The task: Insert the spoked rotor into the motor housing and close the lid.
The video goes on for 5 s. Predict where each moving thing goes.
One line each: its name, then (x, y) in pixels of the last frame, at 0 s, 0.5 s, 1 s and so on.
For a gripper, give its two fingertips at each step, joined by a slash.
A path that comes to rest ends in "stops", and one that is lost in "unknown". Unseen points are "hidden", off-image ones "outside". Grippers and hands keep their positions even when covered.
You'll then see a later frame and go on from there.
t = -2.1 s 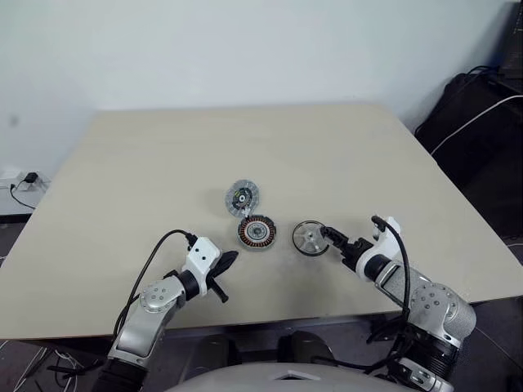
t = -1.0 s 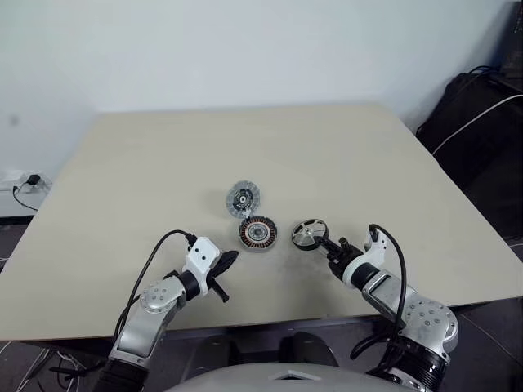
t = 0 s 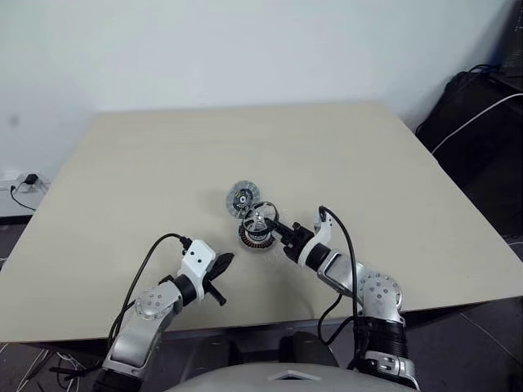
spoked metal rotor: (261, 219) (256, 225) (258, 231) (258, 233) (257, 233) (256, 233) (256, 233) (257, 232) (256, 232) (256, 232) (263, 240)
round motor housing: (257, 234) (258, 234) (258, 235) (258, 235) (257, 235) (257, 234) (257, 234) (257, 234) (257, 234) (257, 234) (264, 242)
round grey motor lid: (243, 198) (242, 199) (241, 200) (240, 201) (240, 201) (240, 201) (240, 201) (240, 201) (240, 201) (241, 201) (252, 207)
right gripper: (266, 220)/(269, 229) (265, 226)/(268, 235) (271, 227)/(274, 236) (273, 231)/(276, 236) (262, 228)/(265, 229) (256, 228)/(258, 225) (265, 235)/(267, 230) (264, 242)/(264, 236) (260, 243)/(261, 231) (258, 247)/(260, 221) (262, 257)/(268, 228)

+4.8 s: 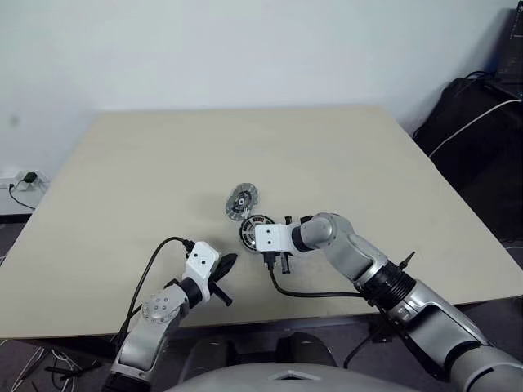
spoked metal rotor: (257, 232) (269, 249) (269, 248) (269, 248) (271, 248) (271, 248) (271, 247) (265, 252) (272, 249) (270, 246) (263, 240)
round motor housing: (258, 234) (270, 252) (270, 251) (270, 251) (271, 251) (271, 251) (271, 249) (265, 255) (272, 251) (270, 248) (263, 242)
round grey motor lid: (242, 202) (264, 213) (271, 212) (271, 211) (272, 212) (273, 212) (279, 211) (289, 223) (311, 234) (308, 237) (300, 230)
right gripper: (257, 249)/(260, 219) (267, 265)/(278, 239) (262, 263)/(278, 239) (272, 264)/(279, 236) (278, 267)/(276, 236) (278, 267)/(273, 236) (276, 265)/(270, 234) (262, 270)/(272, 239) (261, 262)/(280, 237) (257, 257)/(279, 233) (251, 252)/(270, 227)

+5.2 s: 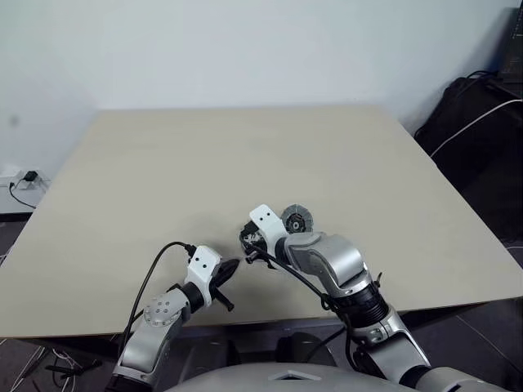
round grey motor lid: (296, 224) (293, 228) (293, 229) (284, 229) (273, 229) (262, 229) (258, 235) stops
right gripper: (248, 249)/(266, 224) (247, 237)/(265, 219) (266, 199)/(295, 181) (274, 208)/(300, 191) (269, 219)/(286, 205) (264, 230)/(272, 220) (259, 234)/(270, 223) (251, 238)/(263, 221) (246, 242)/(265, 218) (247, 244)/(266, 222) (249, 246)/(266, 224)

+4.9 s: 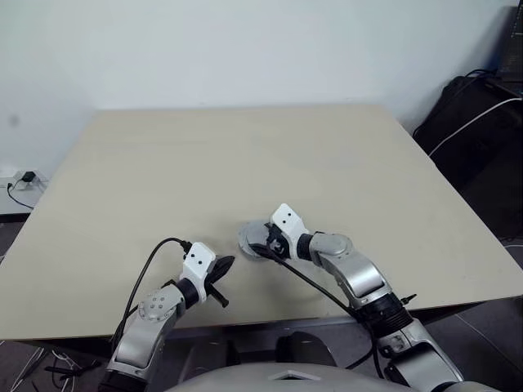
left gripper: (233, 256)/(235, 257) (233, 256)/(235, 258) (232, 256)/(235, 258) (232, 254)/(235, 256) (237, 240)/(240, 242) (246, 222)/(248, 224) (250, 224)/(253, 226) (250, 227)/(252, 230) (249, 230)/(252, 233) stops
right gripper: (248, 245)/(266, 224) (249, 246)/(266, 224) (248, 245)/(265, 224) (249, 245)/(265, 224) (249, 245)/(265, 224) (249, 245)/(265, 224) (250, 245)/(266, 223) (265, 240)/(284, 226) (280, 235)/(301, 230) (274, 231)/(283, 238) (264, 235)/(273, 245)

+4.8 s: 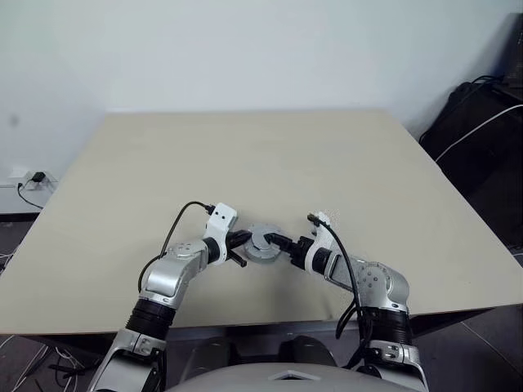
round motor housing: (263, 244) (260, 243) (257, 244) (255, 247) (262, 230) (247, 215) (238, 229) (236, 233) (232, 232) (207, 209) (206, 196)
round grey motor lid: (263, 241) (260, 239) (257, 240) (255, 243) (262, 225) (247, 210) (238, 224) (236, 228) (232, 227) (207, 205) (206, 191)
left gripper: (249, 231)/(252, 234) (244, 231)/(247, 234) (242, 229)/(244, 232) (234, 216)/(236, 218) (217, 243)/(216, 248) (227, 231)/(232, 244) (234, 219)/(238, 241) (237, 219)/(239, 241) (235, 220)/(235, 241) (211, 198)/(212, 215) (209, 184)/(209, 199)
right gripper: (264, 236)/(275, 245) (263, 234)/(271, 246) (265, 243)/(272, 253) (262, 248)/(270, 258) (273, 231)/(278, 243) (261, 216)/(266, 230) (252, 228)/(258, 241) (252, 230)/(258, 241) (257, 233)/(271, 237) (272, 232)/(300, 219) (278, 234)/(307, 221)

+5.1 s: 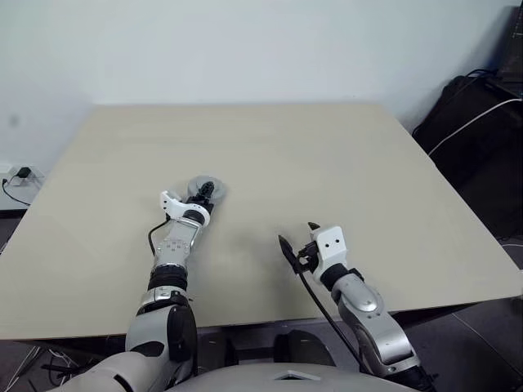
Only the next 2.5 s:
round motor housing: (207, 194) (203, 202) (204, 204) stops
round grey motor lid: (207, 189) (203, 198) (204, 200) stops
left gripper: (210, 182)/(210, 197) (215, 185)/(212, 203) (196, 201)/(208, 212) (178, 217)/(204, 222) (169, 224)/(204, 226) (168, 223)/(203, 224)
right gripper: (279, 235)/(308, 222) (279, 238)/(308, 225) (294, 237)/(325, 229) (309, 236)/(342, 234) (317, 236)/(351, 236) (315, 236)/(350, 236)

